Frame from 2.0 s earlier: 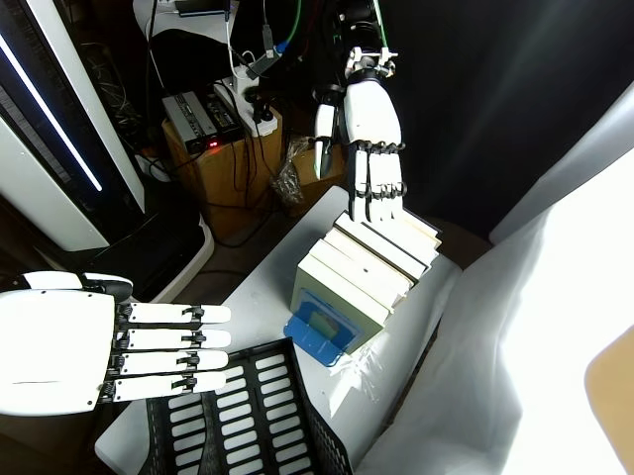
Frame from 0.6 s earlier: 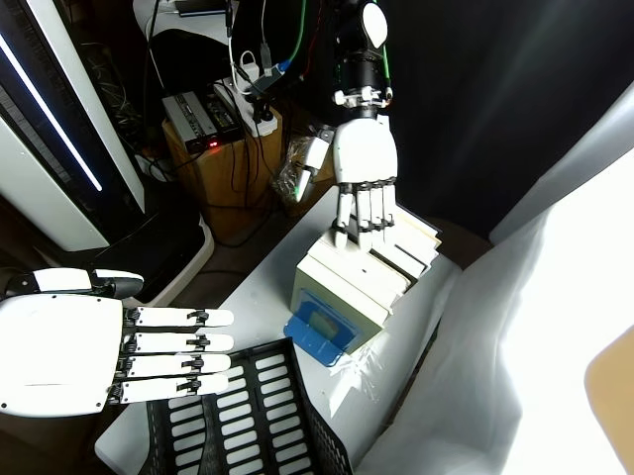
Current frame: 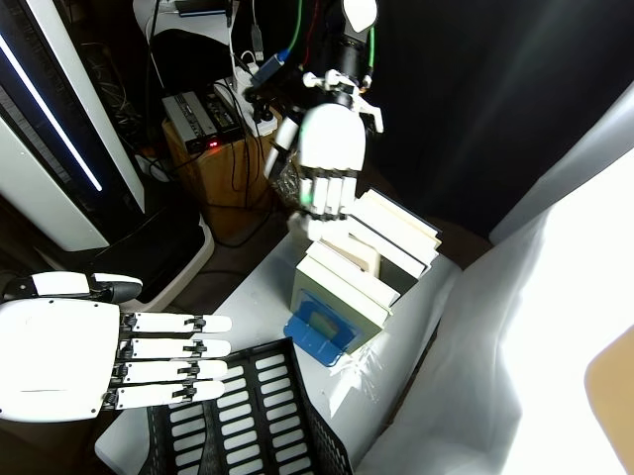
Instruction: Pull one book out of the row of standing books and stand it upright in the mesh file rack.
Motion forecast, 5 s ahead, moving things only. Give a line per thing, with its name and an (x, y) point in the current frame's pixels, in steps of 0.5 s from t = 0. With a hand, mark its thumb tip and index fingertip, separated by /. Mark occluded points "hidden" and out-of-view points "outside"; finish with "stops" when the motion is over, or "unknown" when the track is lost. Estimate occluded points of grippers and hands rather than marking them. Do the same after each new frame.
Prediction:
beige book: (331, 260) (324, 255) (318, 249) stops
left robot hand: (141, 286)/(231, 324) (139, 287)/(229, 326) (138, 288)/(227, 329) (147, 280)/(232, 314) (196, 241)/(265, 248) (224, 231)/(285, 222) (247, 228)/(302, 207) (269, 226)/(319, 192) (269, 213)/(328, 183) (267, 211)/(332, 182) (264, 221)/(328, 192)
right robot hand: (268, 178)/(297, 227) (253, 164)/(282, 216) (238, 150)/(267, 206) (252, 134)/(291, 191) (318, 111)/(379, 154) (350, 105)/(416, 139) (375, 102)/(440, 131) (399, 100)/(465, 122) (404, 97)/(469, 116) (406, 91)/(471, 110) (406, 81)/(472, 101)

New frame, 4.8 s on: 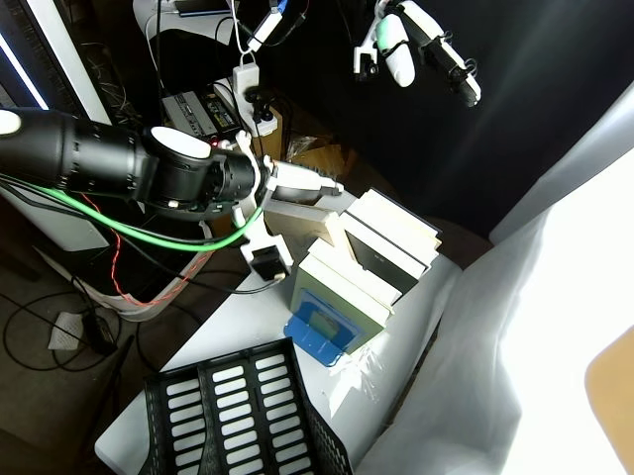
left robot hand: (263, 218)/(329, 188) (264, 225)/(328, 198) (266, 234)/(328, 207) (268, 241)/(328, 213) (270, 244)/(327, 217) (270, 247)/(320, 222) (272, 247)/(319, 223) (278, 242)/(324, 219) (283, 239)/(329, 220) (287, 239)/(327, 225) (290, 242)/(320, 230)
right robot hand: (406, 85)/(471, 105) (405, 76)/(474, 96) (404, 64)/(478, 86) (403, 55)/(482, 78) (404, 49)/(484, 75) (404, 54)/(456, 77) (403, 50)/(488, 76) (402, 53)/(485, 81) (402, 56)/(486, 80) (403, 55)/(488, 76) (404, 50)/(489, 73)

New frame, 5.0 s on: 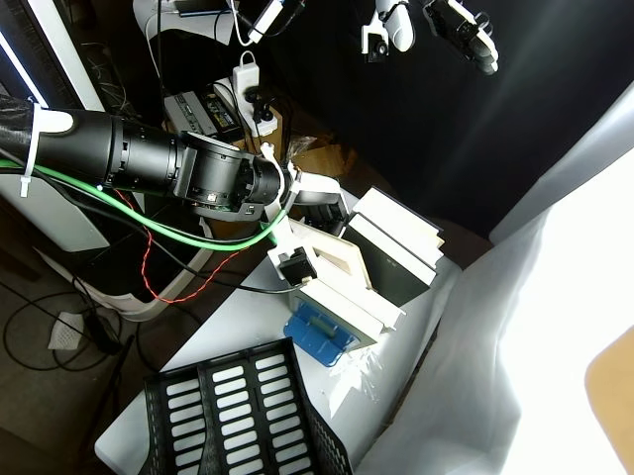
beige book: (325, 256) (322, 251) (321, 242) (327, 240) (333, 238) (339, 236) (328, 258) (298, 308) (254, 356) (230, 406) (251, 406)
left robot hand: (290, 242)/(320, 230) (288, 234)/(318, 224) (285, 220)/(315, 209) (290, 218)/(323, 205) (295, 216)/(331, 200) (300, 215)/(339, 196) (282, 238)/(333, 205) (243, 280)/(306, 245) (205, 330)/(275, 305) (184, 372)/(255, 353) (211, 374)/(273, 359)
right robot hand: (404, 50)/(489, 73) (407, 48)/(491, 70) (407, 48)/(482, 78) (404, 54)/(483, 83) (401, 59)/(483, 88) (397, 64)/(483, 93) (395, 68)/(482, 99) (392, 71)/(481, 106) (396, 68)/(485, 103) (402, 59)/(490, 94) (400, 62)/(486, 95)

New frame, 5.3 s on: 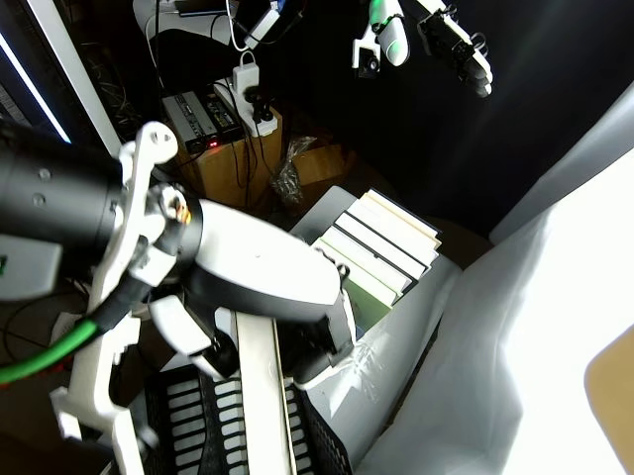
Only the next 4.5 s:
beige book: (263, 406) (269, 416) (267, 419) (258, 431) (251, 450) (250, 453) (271, 437) (272, 432) stops
left robot hand: (228, 376)/(284, 363) (236, 388)/(289, 379) (240, 391)/(287, 385) (232, 409)/(281, 404) (221, 435)/(277, 430) (215, 439)/(296, 435) (209, 430)/(312, 420) (216, 406)/(331, 381) (223, 307)/(349, 289) (224, 213)/(327, 232)
right robot hand: (398, 64)/(483, 96) (396, 63)/(481, 97) (396, 68)/(479, 98) (395, 75)/(476, 102) (393, 81)/(473, 106) (393, 84)/(474, 107) (393, 82)/(474, 107) (392, 84)/(474, 107) (388, 88)/(470, 113) (351, 92)/(434, 140)

